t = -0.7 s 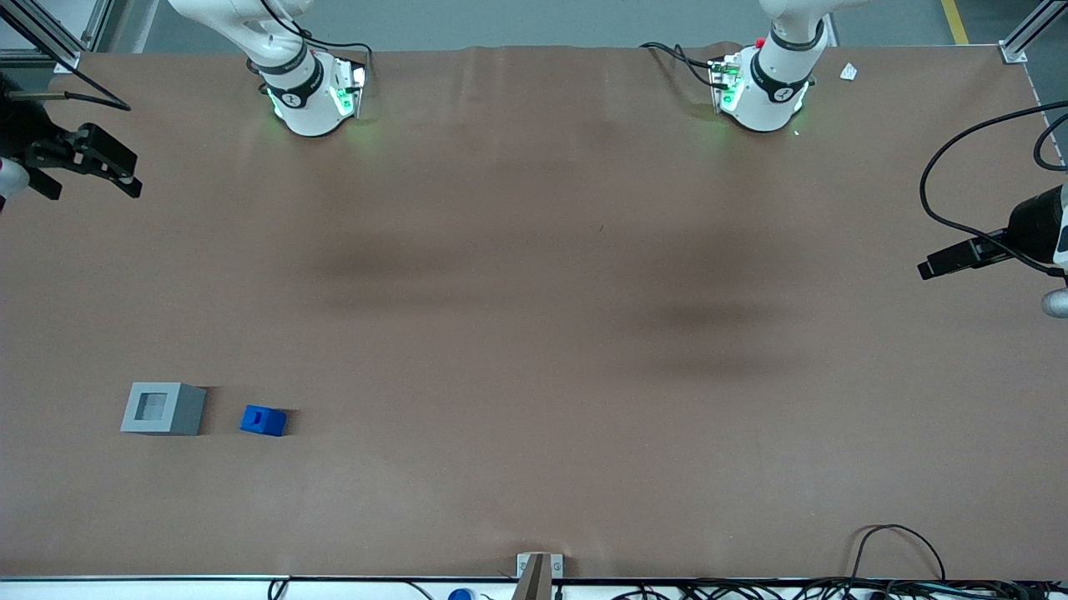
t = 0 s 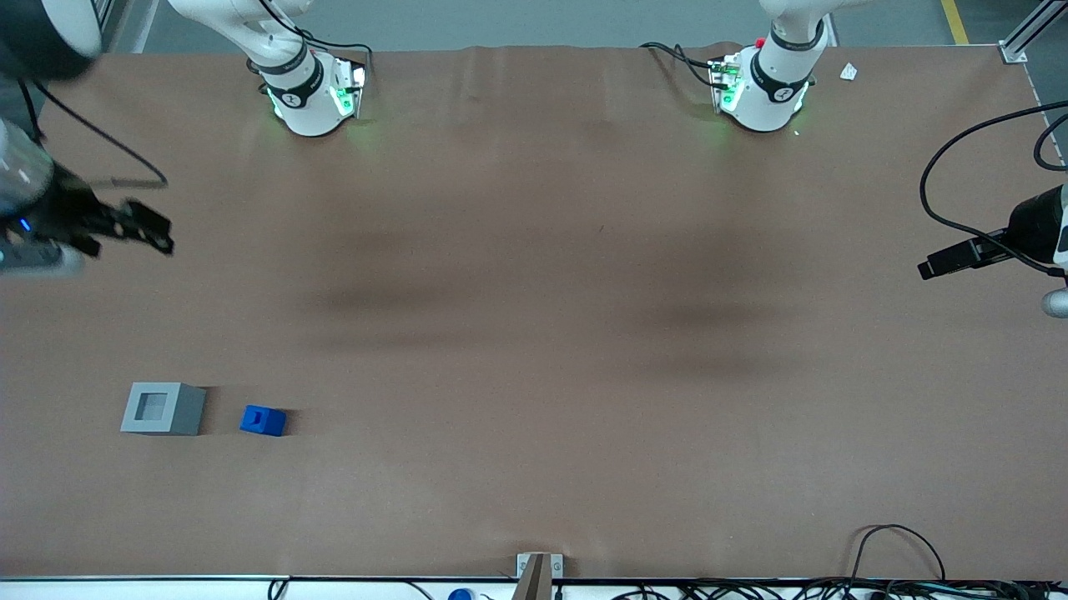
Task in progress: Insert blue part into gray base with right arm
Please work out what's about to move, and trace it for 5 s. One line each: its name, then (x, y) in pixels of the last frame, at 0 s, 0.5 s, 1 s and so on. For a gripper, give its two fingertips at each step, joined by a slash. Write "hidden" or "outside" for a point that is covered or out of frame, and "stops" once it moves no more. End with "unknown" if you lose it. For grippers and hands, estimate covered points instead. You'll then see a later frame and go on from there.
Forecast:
blue block: (262, 420) (262, 420) (262, 420) (262, 420) (262, 420) (211, 415) (158, 410) (144, 408) stops
gripper: (101, 249)/(167, 246) (166, 360)/(220, 359) (231, 407)/(276, 408) (239, 426)/(282, 428) (242, 430)/(265, 432) (217, 419)/(242, 420) (134, 424)/(161, 422) (107, 422)/(136, 419) (120, 418)/(146, 416) (117, 416)/(144, 415) (99, 418)/(148, 416)

